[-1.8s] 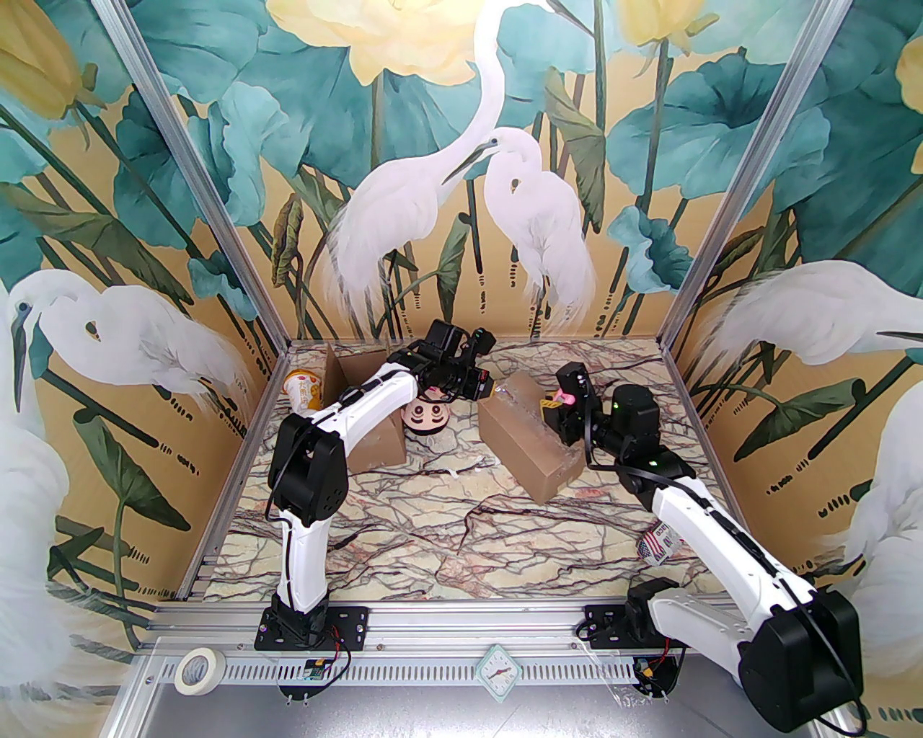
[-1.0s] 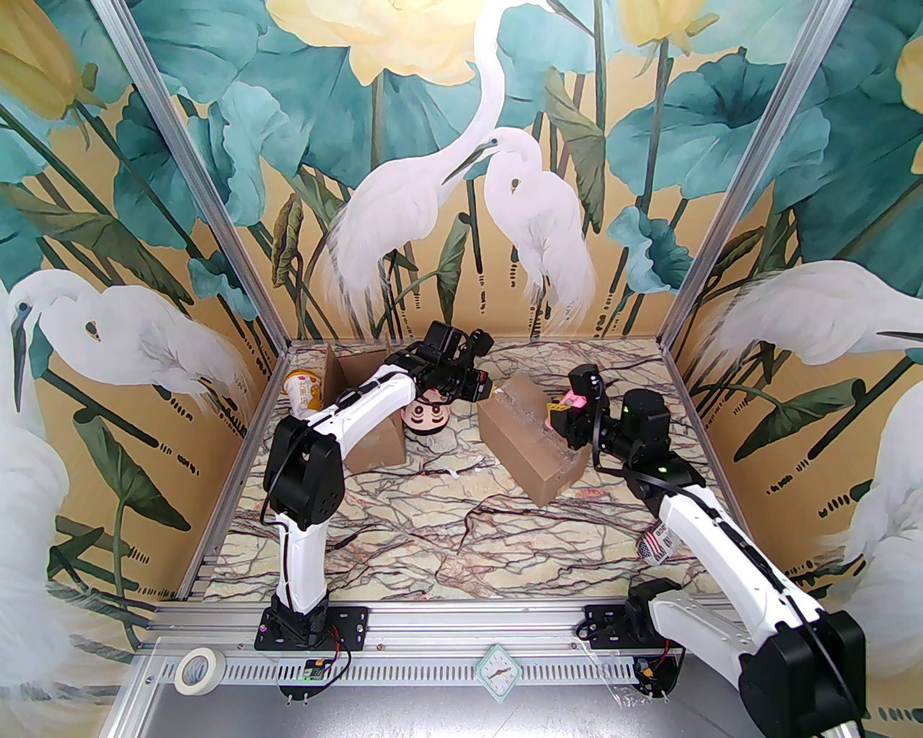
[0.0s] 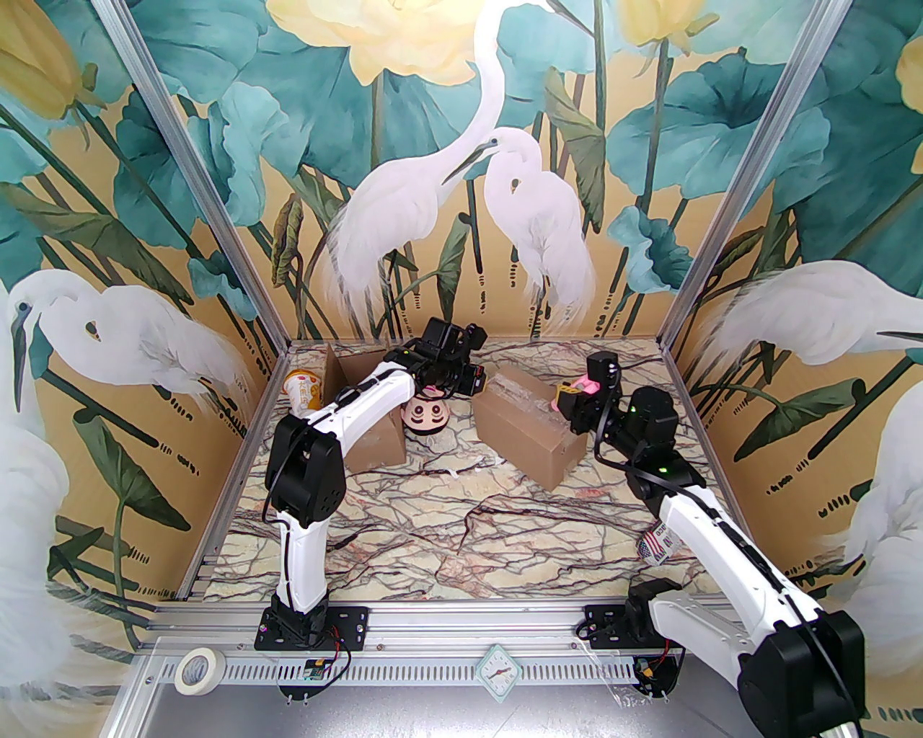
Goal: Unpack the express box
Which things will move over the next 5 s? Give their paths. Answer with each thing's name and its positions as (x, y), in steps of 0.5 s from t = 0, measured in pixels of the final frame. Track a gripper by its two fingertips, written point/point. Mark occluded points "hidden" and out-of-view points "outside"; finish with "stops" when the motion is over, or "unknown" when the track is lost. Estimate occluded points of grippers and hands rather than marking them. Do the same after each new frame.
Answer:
pink utility knife: (573, 395) (567, 398) (563, 400) (567, 405) (574, 412) (571, 414) stops
right gripper: (558, 394)/(562, 386) (552, 396)/(557, 389) (549, 400)/(553, 393) (551, 407)/(556, 400) (557, 417)/(561, 410) (555, 417)/(559, 410) stops

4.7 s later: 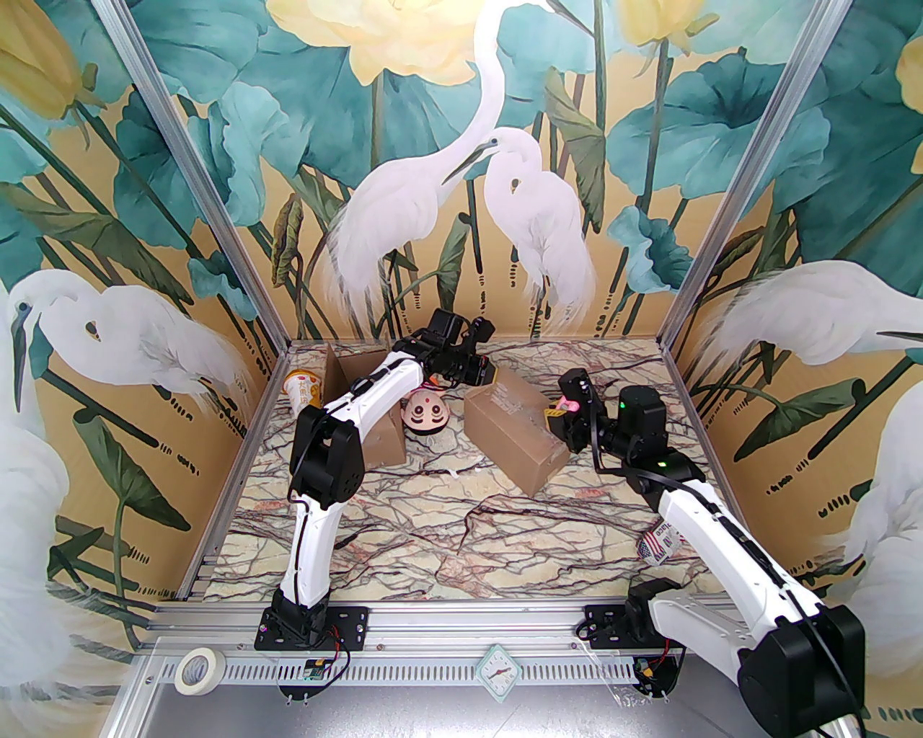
pink utility knife: (562, 409) (568, 416) (574, 422) (582, 432) (591, 442) (586, 429) (591, 423) (602, 419) (612, 415) stops
left gripper: (495, 379)/(496, 372) (495, 381)/(496, 374) (495, 383)/(496, 376) (489, 381)/(490, 374) (480, 379)/(481, 371) (471, 394)/(473, 386) (483, 414)/(487, 394) (506, 436)/(511, 399) (528, 458)/(536, 403) (537, 464)/(545, 404) (539, 461)/(547, 404)
right gripper: (545, 415)/(549, 408) (550, 421)/(554, 413) (555, 426)/(559, 419) (563, 436)/(568, 429) (572, 447)/(577, 440) (570, 434)/(575, 427) (577, 427)/(581, 418) (589, 422)/(592, 412) (600, 418)/(602, 406) stops

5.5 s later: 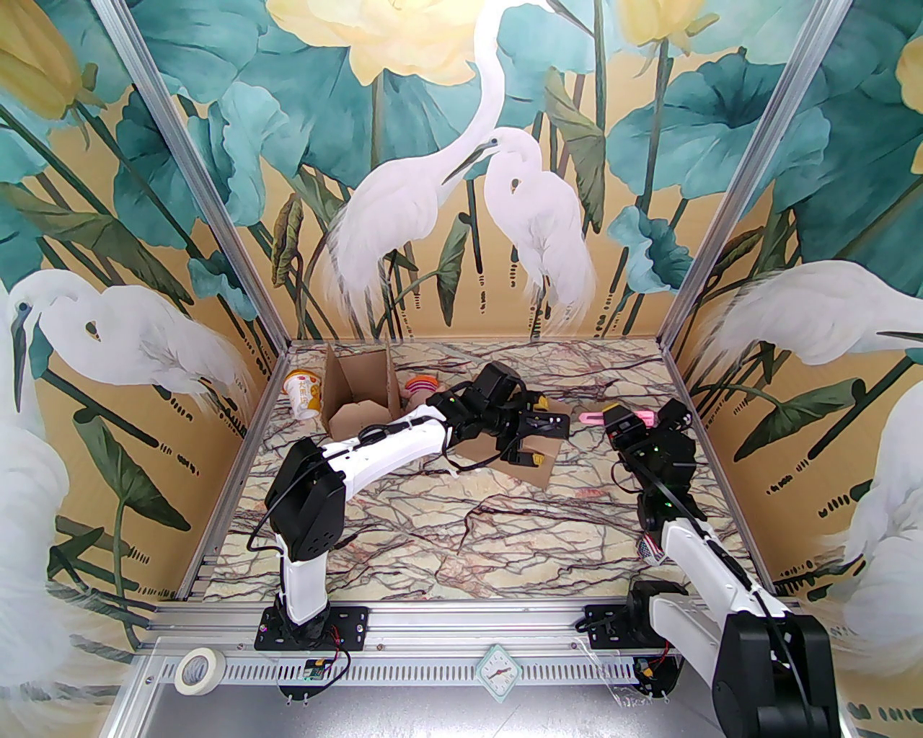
taped cardboard box: (509, 430) (509, 430) (509, 428) (506, 428) (506, 428) (506, 430) (503, 436) (504, 440) (508, 443) (515, 448) (516, 451)
pink utility knife: (616, 419) (614, 415) (611, 414) (601, 414) (601, 411) (601, 413) (597, 420) (597, 426) (602, 430) (610, 438) (614, 447)
left gripper: (541, 460)/(547, 402) (541, 461)/(545, 405) (541, 460)/(545, 404) (539, 458)/(542, 399) (545, 451)/(541, 394) (548, 451)/(540, 395) (540, 461)/(537, 403) (538, 467)/(538, 409) (544, 468)/(543, 410) (552, 470)/(551, 412) (556, 472)/(552, 415)
right gripper: (604, 421)/(606, 408) (604, 417)/(606, 404) (601, 417)/(601, 404) (593, 418)/(591, 405) (593, 415)/(591, 402) (594, 416)/(592, 403) (591, 426)/(588, 412) (591, 433)/(589, 418) (596, 436)/(594, 422) (604, 444)/(603, 430) (608, 452)/(606, 437)

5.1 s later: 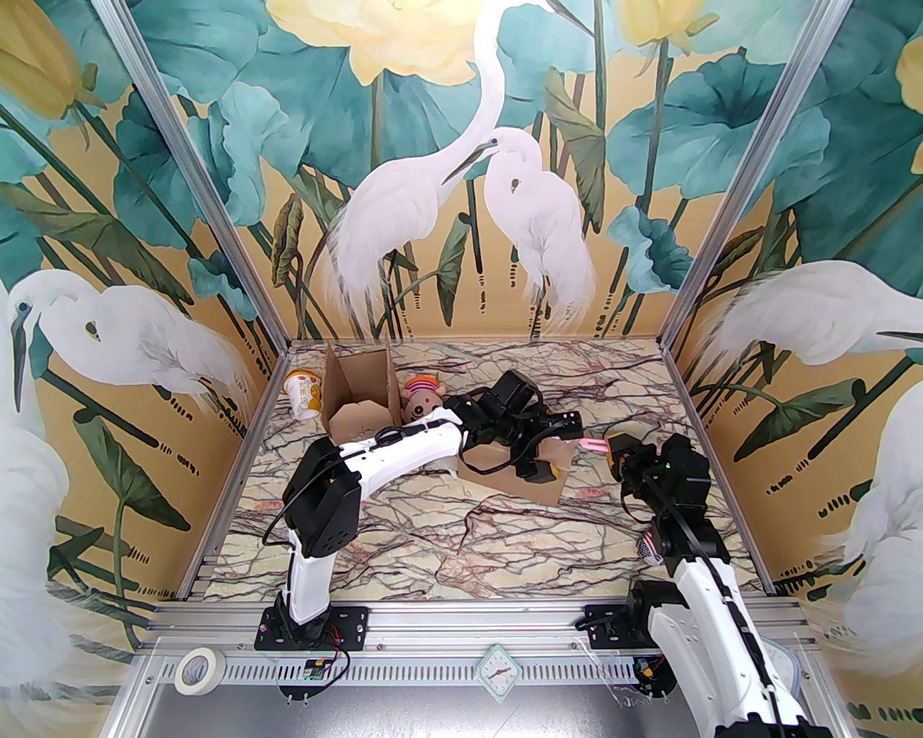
taped cardboard box: (516, 451) (514, 449) (512, 446) (504, 444) (493, 443) stops
pink utility knife: (614, 448) (616, 451) (617, 453) (613, 439) (607, 418) (603, 418) (599, 425) (597, 429) stops
left gripper: (557, 473)/(552, 415) (555, 470)/(550, 413) (553, 468)/(547, 411) (544, 466)/(539, 410) (534, 464)/(528, 408) stops
right gripper: (609, 454)/(607, 438) (610, 457)/(608, 441) (611, 459)/(610, 445) (607, 445)/(605, 431) (601, 425)/(598, 411) (596, 426)/(593, 412) (594, 434)/(589, 419) (592, 438)/(587, 423) stops

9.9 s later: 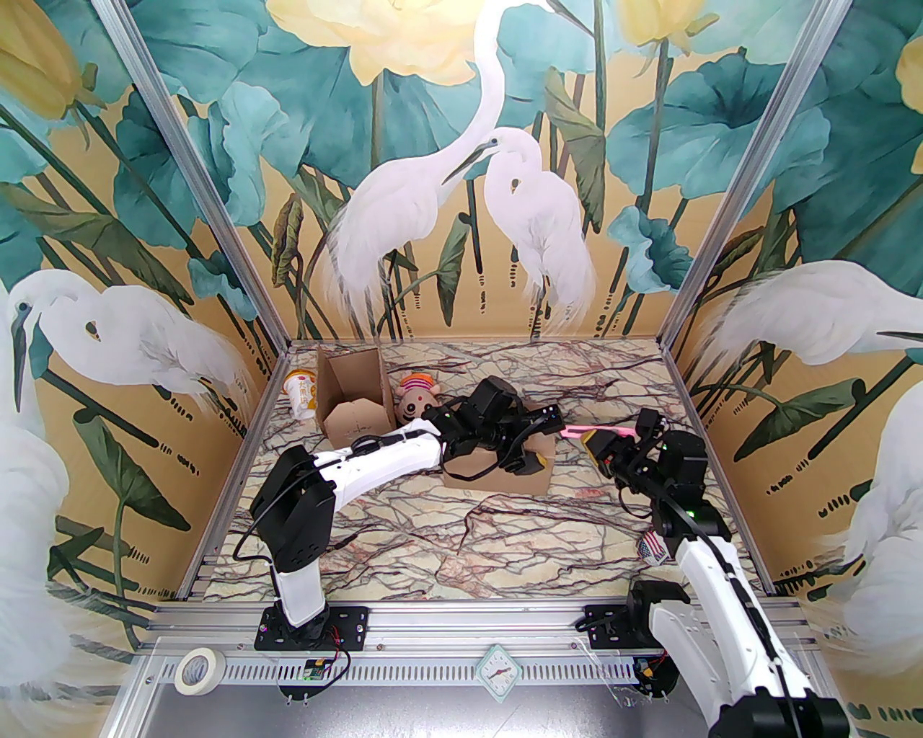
pink utility knife: (597, 432) (586, 435) (578, 438) (584, 444) (592, 447) (610, 451) (597, 451) (564, 448) (546, 400) (531, 382) (590, 416)
left gripper: (545, 463)/(531, 408) (534, 455)/(519, 402) (527, 450)/(512, 399) (537, 458)/(521, 405) (543, 461)/(526, 407) (545, 450)/(525, 399) (518, 434)/(505, 397) (470, 415)/(472, 399) (475, 437)/(475, 417) (503, 459)/(491, 409) (501, 467)/(495, 403)
right gripper: (586, 443)/(584, 431) (583, 447)/(584, 436) (582, 451)/(585, 440) (587, 456)/(591, 443) (595, 459)/(599, 444) (613, 460)/(617, 445) (596, 455)/(599, 441) (557, 445)/(557, 434) (536, 396)/(536, 386) (522, 381)/(522, 371) (588, 417)/(589, 405)

